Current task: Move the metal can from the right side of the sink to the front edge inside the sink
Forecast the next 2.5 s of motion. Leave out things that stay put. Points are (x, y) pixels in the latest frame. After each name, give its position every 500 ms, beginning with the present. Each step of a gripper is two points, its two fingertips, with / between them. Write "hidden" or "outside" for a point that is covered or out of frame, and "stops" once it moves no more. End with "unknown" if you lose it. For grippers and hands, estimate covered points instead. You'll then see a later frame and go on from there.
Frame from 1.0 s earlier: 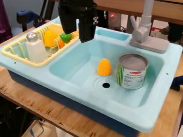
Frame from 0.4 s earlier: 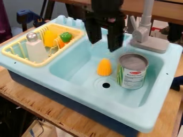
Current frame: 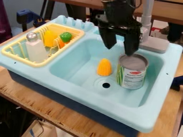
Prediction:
metal can with green and white label: (132, 71) (132, 71) (133, 72) (132, 74) (118, 80) (109, 86)
black robot gripper: (109, 49)/(129, 56) (115, 54)/(137, 59) (119, 59)/(142, 62) (115, 65)/(139, 67) (93, 71)/(117, 78) (80, 77)/(105, 85)

